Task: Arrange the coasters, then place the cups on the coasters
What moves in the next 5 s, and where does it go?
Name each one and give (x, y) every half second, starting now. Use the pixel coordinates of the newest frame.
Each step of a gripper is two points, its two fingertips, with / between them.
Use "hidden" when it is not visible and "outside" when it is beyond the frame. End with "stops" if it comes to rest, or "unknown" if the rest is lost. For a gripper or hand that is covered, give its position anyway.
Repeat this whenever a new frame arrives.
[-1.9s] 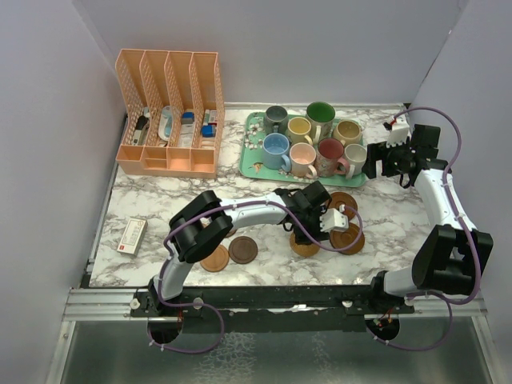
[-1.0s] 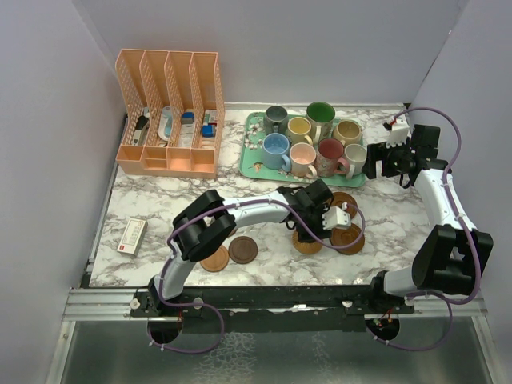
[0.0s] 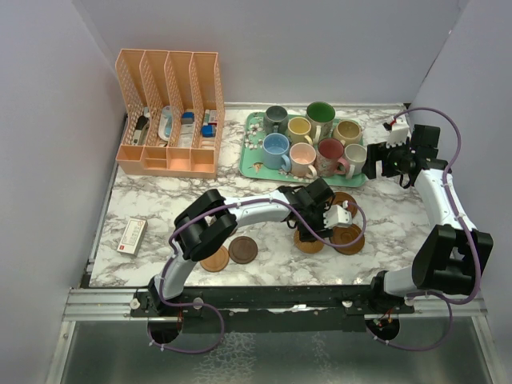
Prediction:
robot's left gripper: (312, 225)/(313, 241) (313, 222)/(314, 240) (309, 203)/(311, 221) (299, 194)/(303, 210) (301, 193)/(305, 209) (305, 194)/(309, 210) (305, 194)/(309, 209) (307, 192)/(311, 209) (272, 192)/(278, 218) (227, 198)/(238, 223) (214, 200)/(226, 221)
robot's right gripper: (363, 169)/(385, 164) (363, 170)/(385, 165) (363, 170)/(385, 165) (363, 170)/(385, 165) (363, 170)/(385, 165) (363, 170)/(385, 165) (363, 170)/(385, 165) (363, 170)/(385, 165) (362, 171)/(384, 166) (362, 151)/(386, 141) (356, 160)/(379, 150)

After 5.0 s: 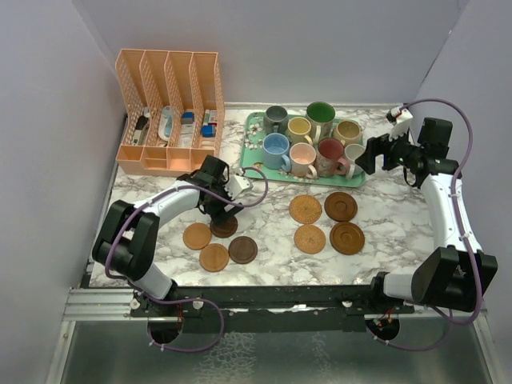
dark wooden coaster: (224, 225) (224, 225) (239, 218) (263, 212) (270, 209) stops
robot's left gripper: (214, 201)/(226, 221) (220, 197)/(232, 217) (238, 192)/(249, 210) (263, 187)/(274, 204) (269, 185)/(281, 203) (271, 185)/(283, 203) (271, 185)/(282, 203) (270, 185)/(281, 203) (270, 183)/(280, 203) (248, 210)/(252, 236) (247, 223)/(248, 250)

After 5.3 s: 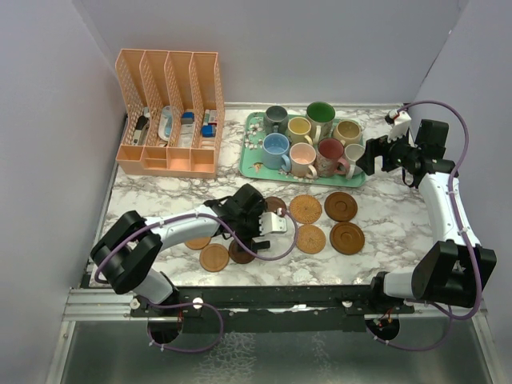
dark wooden coaster: (243, 250) (253, 246) (264, 243) (272, 240) stops
robot's left gripper: (254, 222)/(255, 248) (268, 215)/(269, 240) (277, 208)/(278, 234) (284, 210)/(285, 235) (284, 210)/(285, 235) (284, 210)/(285, 235) (284, 210)/(285, 235) (283, 209)/(284, 235) (252, 193)/(257, 218) (201, 206)/(212, 230) (194, 209)/(204, 232)

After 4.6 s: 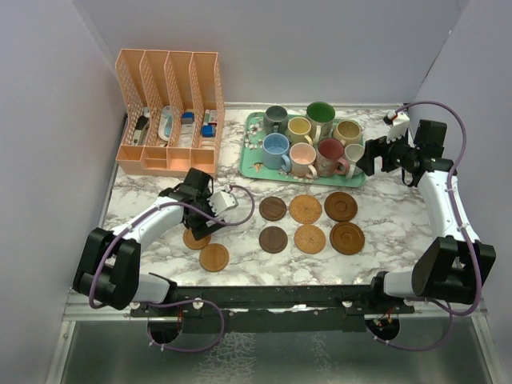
light wooden coaster: (197, 236) (197, 236) (213, 230) (231, 217) (231, 217) (231, 217) (233, 215) (234, 214) (239, 212) stops
robot's left gripper: (195, 211)/(205, 234) (195, 207)/(206, 230) (213, 200)/(224, 221) (231, 183)/(242, 203) (239, 184)/(249, 205) (223, 183)/(236, 206) (225, 189)/(237, 211) (232, 186)/(245, 207) (237, 184)/(249, 204) stops

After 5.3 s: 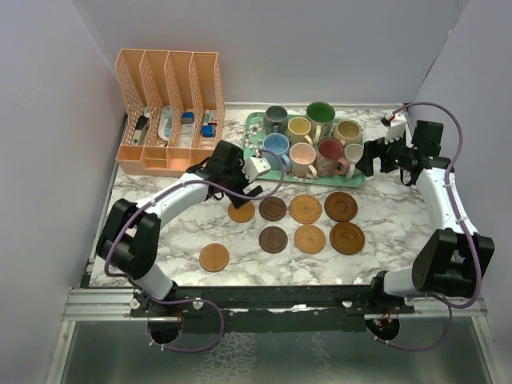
light wooden coaster: (214, 258) (214, 258) (214, 258) (218, 254) (224, 248) (231, 242) (234, 240) (236, 239) stops
robot's left gripper: (236, 178)/(249, 201) (216, 211)/(224, 237) (216, 232)/(221, 258) (227, 223)/(233, 248) (232, 206)/(240, 230) (237, 208)/(245, 233) (244, 209)/(250, 235) (244, 211)/(250, 237) (242, 215)/(247, 241) (243, 218)/(247, 244) (245, 220)/(248, 247)

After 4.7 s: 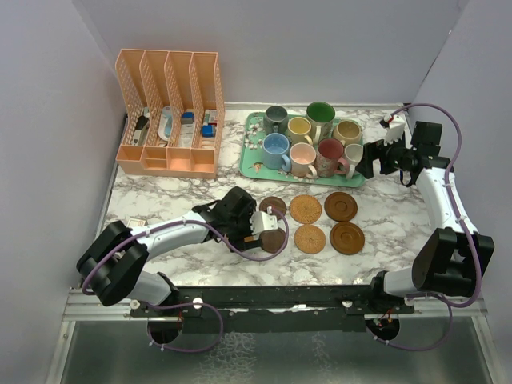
robot's left gripper: (244, 219)/(248, 245) (245, 220)/(249, 246) (245, 220)/(249, 246) (252, 203)/(257, 231) (227, 153)/(245, 178) (204, 133)/(228, 149) (206, 126)/(231, 140) (211, 134)/(235, 148) (219, 137)/(242, 152) (222, 142)/(244, 157) (224, 144)/(245, 160)
robot's right gripper: (357, 168)/(379, 159) (357, 168)/(379, 159) (357, 168)/(380, 159) (357, 165)/(380, 157) (364, 146)/(389, 137) (361, 134)/(384, 126) (339, 134)/(360, 125) (346, 132)/(365, 126) (349, 124)/(365, 120) (339, 111)/(354, 107) (325, 110)/(337, 105)

